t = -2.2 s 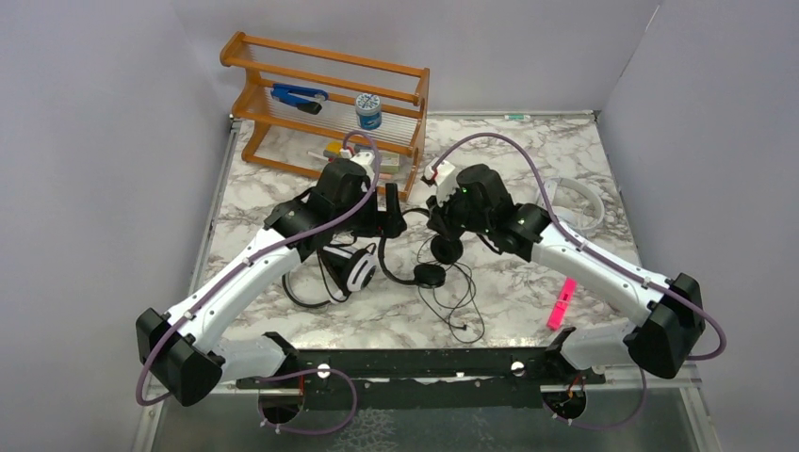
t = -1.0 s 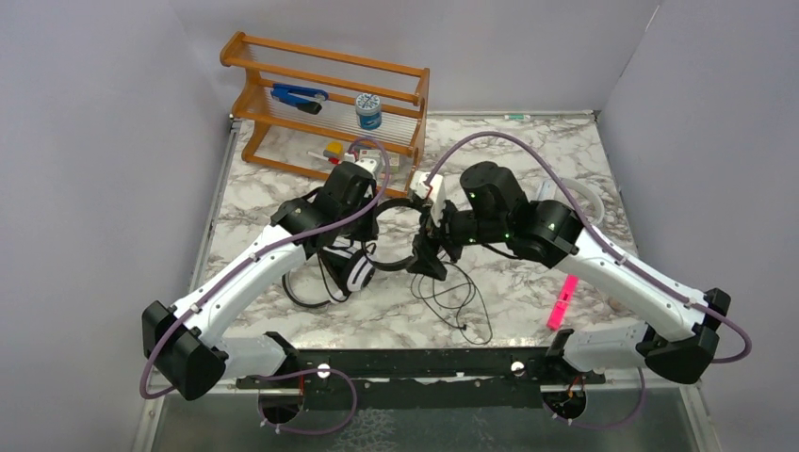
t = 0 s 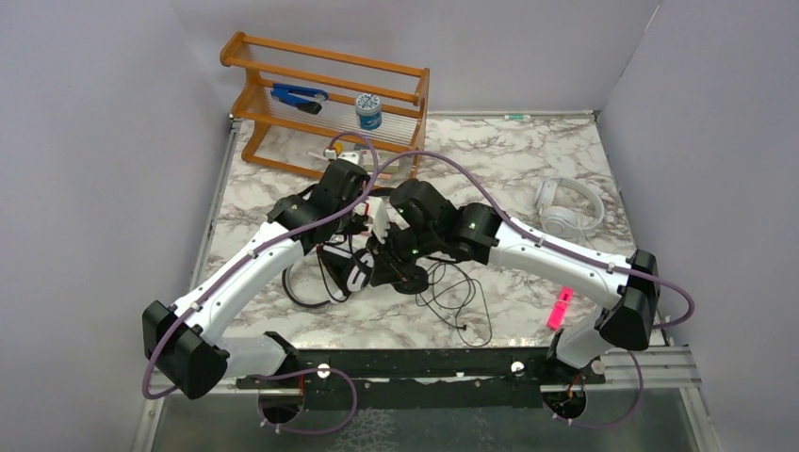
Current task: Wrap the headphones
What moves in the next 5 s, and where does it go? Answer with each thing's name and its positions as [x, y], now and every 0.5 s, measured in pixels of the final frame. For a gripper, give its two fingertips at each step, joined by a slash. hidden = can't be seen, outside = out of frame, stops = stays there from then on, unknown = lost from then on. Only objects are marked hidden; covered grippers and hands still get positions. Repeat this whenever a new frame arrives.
black wired headphones: [398, 240] [395, 235] [393, 228] [399, 229] [402, 221] [400, 206] [398, 190] [397, 185] [396, 190] [396, 195] [395, 200]
robot's left gripper: [363, 224]/[363, 224] [355, 221]/[355, 221] [353, 223]/[353, 223] [366, 226]/[366, 226] [369, 222]/[369, 222] [364, 190]/[364, 190] [365, 180]/[365, 180] [378, 181]/[378, 181] [413, 234]/[413, 234] [372, 239]/[372, 239] [351, 225]/[351, 225]
robot's right gripper: [373, 277]/[374, 274] [370, 277]/[372, 274] [373, 263]/[376, 255] [384, 267]/[401, 231] [446, 215]/[479, 191] [454, 234]/[478, 222] [448, 257]/[463, 245] [450, 257]/[452, 255] [430, 216]/[430, 216] [434, 171]/[435, 171] [425, 187]/[425, 187]

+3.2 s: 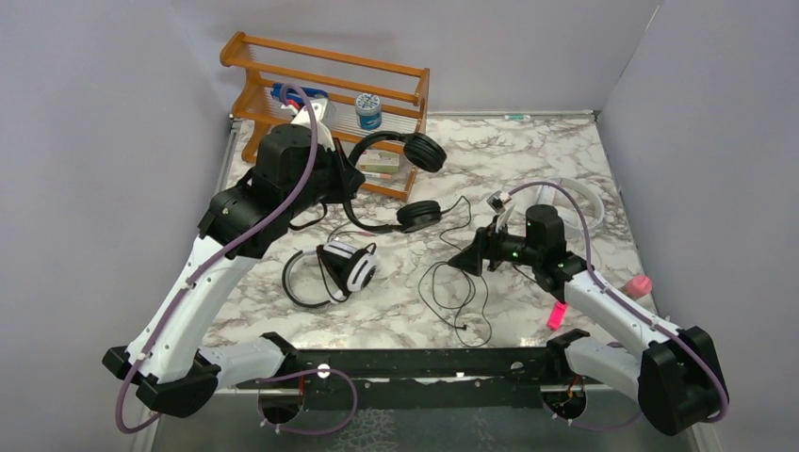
black wired headphones: [397, 182] [396, 187] [396, 193] [395, 198] [395, 203] [394, 208] [394, 213] [393, 218] [392, 223] [392, 229] [391, 234]
robot's left gripper: [365, 177]/[365, 177] [400, 208]/[400, 208] [395, 242]/[395, 242] [358, 231]/[358, 231] [354, 208]/[354, 208] [364, 161]/[364, 161] [380, 142]/[380, 142] [399, 148]/[399, 148] [407, 174]/[407, 174] [370, 206]/[370, 206] [350, 224]/[350, 224]
robot's right gripper: [450, 260]/[462, 250] [438, 230]/[438, 230] [433, 184]/[433, 184] [431, 178]/[431, 178] [416, 207]/[416, 207] [420, 253]/[420, 253] [422, 263]/[423, 262] [412, 262]/[412, 262] [400, 248]/[401, 247] [439, 208]/[439, 208] [445, 170]/[445, 170]

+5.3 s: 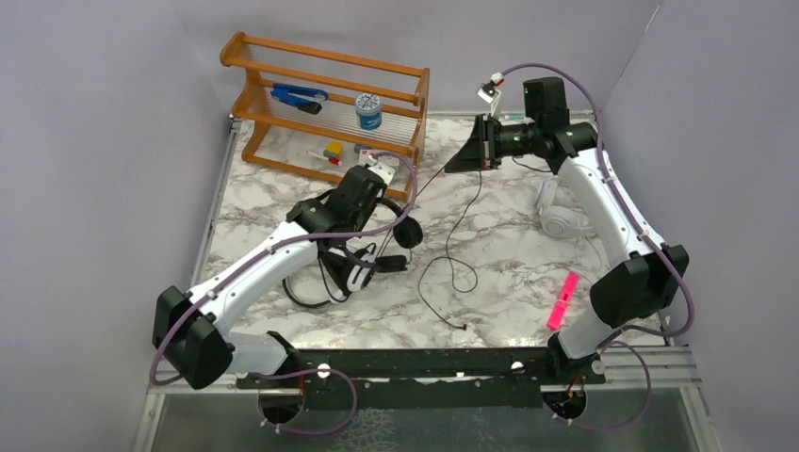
black wired headphones: [391, 237] [391, 235] [392, 233] [392, 231] [393, 229] [393, 227] [394, 225] [394, 223] stops
robot's left gripper: [351, 216]/[351, 216] [370, 192]/[370, 192] [387, 160]/[387, 160] [400, 135]/[400, 135] [418, 135]/[418, 135] [417, 167]/[417, 167] [378, 204]/[378, 204] [369, 182]/[369, 182] [395, 153]/[395, 153] [387, 178]/[387, 178] [387, 201]/[387, 201]
robot's right gripper: [446, 168]/[447, 168] [447, 178]/[447, 178] [429, 226]/[429, 226] [431, 244]/[432, 244] [421, 253]/[422, 251] [418, 237]/[418, 236] [435, 186]/[435, 185] [435, 202]/[435, 202] [415, 216]/[416, 216] [451, 186]/[452, 186] [462, 180]/[464, 180]

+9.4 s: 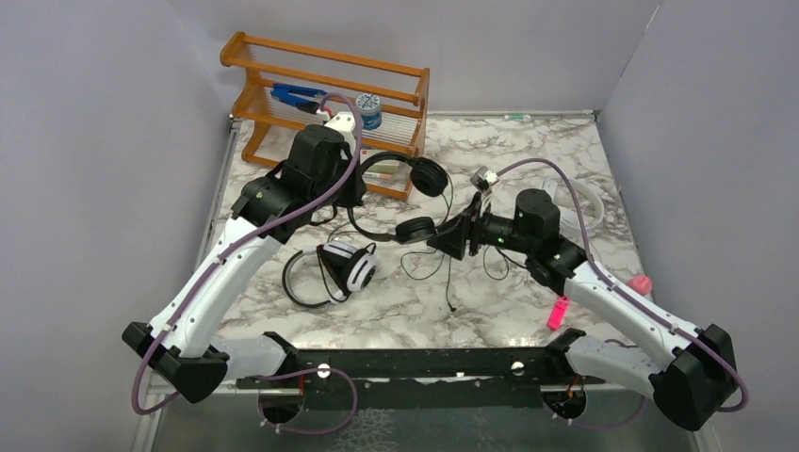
black wired headphones: [401, 200] [401, 220] [402, 240] [396, 237] [398, 219] [412, 181] [422, 151] [424, 136] [426, 131] [427, 127] [423, 146]
robot's left gripper: [366, 188]/[366, 188] [364, 193]/[364, 193] [377, 205]/[377, 205] [364, 202]/[364, 202] [354, 200]/[354, 200] [363, 166]/[363, 166] [379, 146]/[379, 146] [380, 132]/[380, 132] [382, 125]/[382, 125] [385, 123]/[385, 123] [386, 119]/[386, 119]
robot's right gripper: [429, 239]/[436, 229] [461, 179]/[462, 179] [446, 161]/[447, 161] [444, 160]/[444, 160] [450, 169]/[450, 169] [432, 211]/[432, 211] [418, 242]/[418, 241] [418, 253]/[427, 235] [401, 243]/[414, 218] [392, 256]/[400, 233] [390, 247]/[392, 244]

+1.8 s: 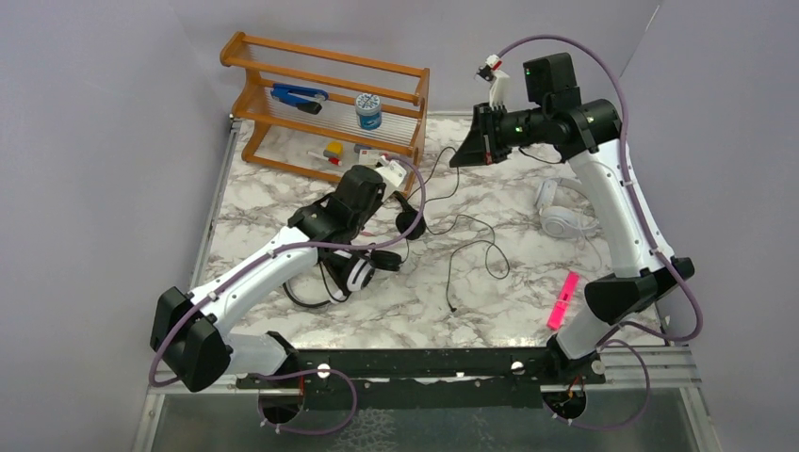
black wired headphones: [392, 235] [406, 196] [421, 157] [423, 142] [425, 133] [427, 129] [426, 134] [418, 166] [409, 195] [399, 219] [402, 215]
robot's left gripper: [357, 201]/[357, 201] [356, 181]/[356, 181] [374, 149]/[374, 149] [380, 137]/[380, 137] [382, 131]/[382, 131] [384, 123]/[384, 123] [386, 123]/[386, 123] [385, 120]/[385, 120] [383, 183]/[383, 183] [368, 204]/[368, 204] [360, 194]/[360, 194]
robot's right gripper: [450, 163]/[451, 163] [439, 186]/[439, 186] [419, 235]/[419, 235] [421, 249]/[422, 244] [407, 245]/[419, 221] [393, 256]/[403, 231] [388, 255]/[394, 236] [406, 257]/[406, 257] [441, 203]/[441, 203] [449, 185]/[450, 185] [449, 188]/[449, 188]

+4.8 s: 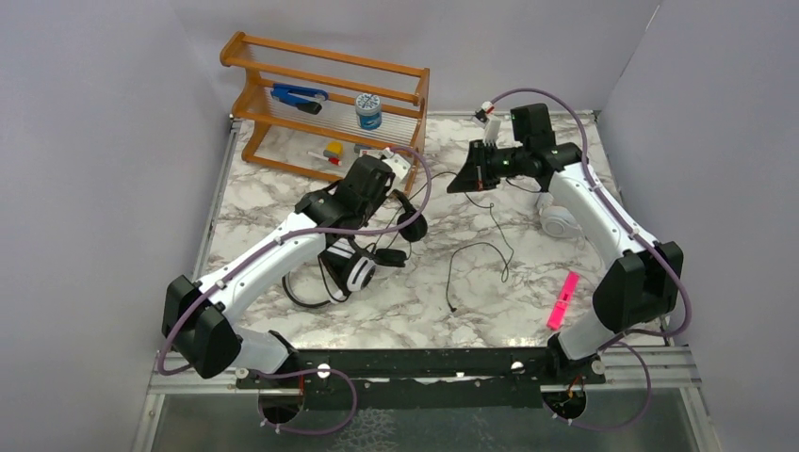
black wired headphones: [393, 231] [416, 189] [435, 152] [439, 138] [443, 122] [443, 116] [442, 110] [439, 136] [432, 186] [412, 223] [397, 236]
robot's left gripper: [360, 201]/[360, 201] [377, 174]/[377, 174] [399, 142]/[399, 142] [400, 130]/[400, 130] [403, 115]/[403, 115] [402, 105]/[402, 105] [402, 101]/[402, 101] [410, 98]/[410, 98] [418, 152]/[418, 152] [380, 203]/[380, 203] [365, 208]/[365, 208]
robot's right gripper: [449, 189]/[450, 189] [437, 188]/[437, 188] [417, 214]/[417, 214] [427, 225]/[436, 212] [435, 237]/[455, 218] [438, 247]/[459, 229] [422, 260]/[436, 245] [421, 250]/[422, 249] [443, 222]/[443, 222] [461, 180]/[462, 180] [465, 172]/[465, 172]

